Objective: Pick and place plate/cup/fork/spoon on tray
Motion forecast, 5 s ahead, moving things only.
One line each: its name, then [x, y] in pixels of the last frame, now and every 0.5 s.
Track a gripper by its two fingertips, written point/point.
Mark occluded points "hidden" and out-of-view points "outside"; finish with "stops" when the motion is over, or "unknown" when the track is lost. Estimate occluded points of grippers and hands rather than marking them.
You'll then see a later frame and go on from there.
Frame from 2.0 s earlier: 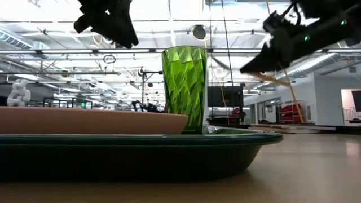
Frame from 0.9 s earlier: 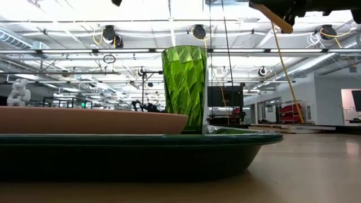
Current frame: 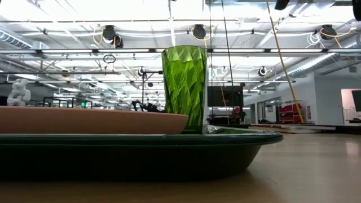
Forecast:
fork with wooden handle: hidden hidden hidden hidden hidden [257, 2] [250, 3] [249, 5] hidden hidden hidden

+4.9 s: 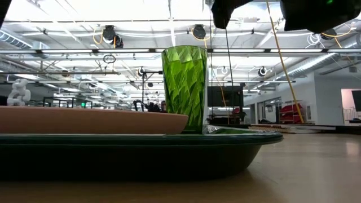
robot's right gripper: outside outside outside outside outside outside/[237, 7] outside/[237, 8] stops

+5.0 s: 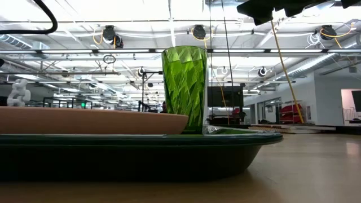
robot's left gripper: outside outside [79, 52]/[83, 50] [127, 8]/[127, 4] [123, 21]/[121, 18] [113, 41]/[110, 39] [111, 54]/[108, 52] [110, 61]/[107, 59] [110, 61]/[108, 59] [111, 58]/[109, 56] [111, 56]/[109, 53]
robot's right gripper: [249, 0]/[238, 9] [249, 0]/[238, 9] [248, 15]/[238, 22] [241, 14]/[236, 18] [244, 36]/[244, 36] [249, 46]/[249, 46] [254, 49]/[254, 49] [260, 52]/[260, 52] [266, 46]/[266, 46] [271, 46]/[271, 46] [286, 28]/[286, 28]

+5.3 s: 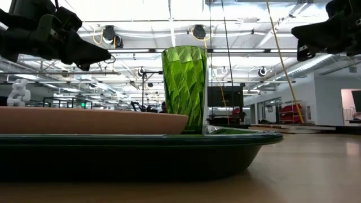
robot's left gripper: [110, 55]/[108, 52] [110, 54]/[107, 51] [111, 49]/[108, 46] [107, 47]/[104, 45] [105, 55]/[104, 55] [101, 68]/[101, 68] [94, 53]/[94, 53] [89, 48]/[89, 48] [88, 61]/[88, 61] [86, 49]/[86, 49] [88, 52]/[87, 51]
robot's right gripper: [294, 28]/[294, 28] [296, 25]/[296, 25] [290, 43]/[290, 43] stops

